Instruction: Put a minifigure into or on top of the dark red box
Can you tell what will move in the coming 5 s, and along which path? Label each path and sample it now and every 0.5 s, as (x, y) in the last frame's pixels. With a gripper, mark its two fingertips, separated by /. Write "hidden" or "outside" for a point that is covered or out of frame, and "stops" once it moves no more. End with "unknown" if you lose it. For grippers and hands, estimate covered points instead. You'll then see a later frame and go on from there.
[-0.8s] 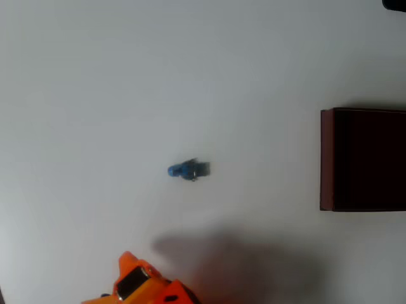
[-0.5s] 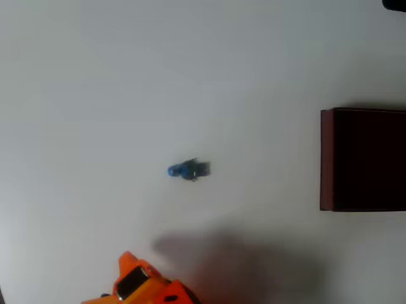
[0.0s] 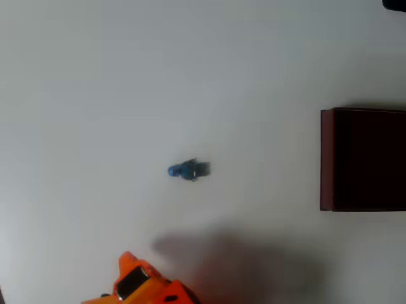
gripper: (129, 256)/(129, 256) (129, 256)/(129, 256) (132, 253)/(131, 252) (116, 252)/(107, 233) (123, 230)/(114, 203) (147, 203)/(143, 172) (169, 182)/(166, 150) (188, 177)/(188, 148) (194, 188)/(194, 161) (200, 185)/(200, 159) (200, 185)/(200, 159)

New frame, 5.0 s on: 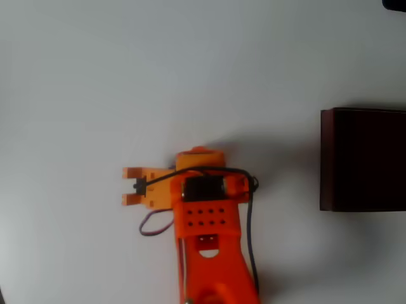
blue minifigure: (189, 170) hidden hidden (183, 160) (259, 165) hidden hidden hidden hidden (360, 152) (360, 152)
gripper: (200, 185)/(200, 159) (202, 185)/(202, 174) (202, 185)/(202, 178) (191, 173)/(192, 166) (260, 177)/(265, 171) (360, 190)/(368, 188) (372, 179)/(382, 176) (324, 163)/(341, 150) (177, 200)/(178, 198) (145, 242)/(145, 242) (131, 253)/(131, 253)

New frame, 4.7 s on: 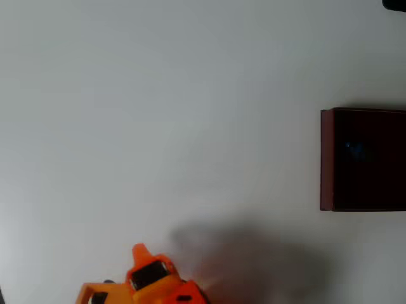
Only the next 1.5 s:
gripper: (141, 246)/(141, 246) (123, 262)/(123, 262) (120, 266)/(120, 266) (120, 266)/(120, 266)

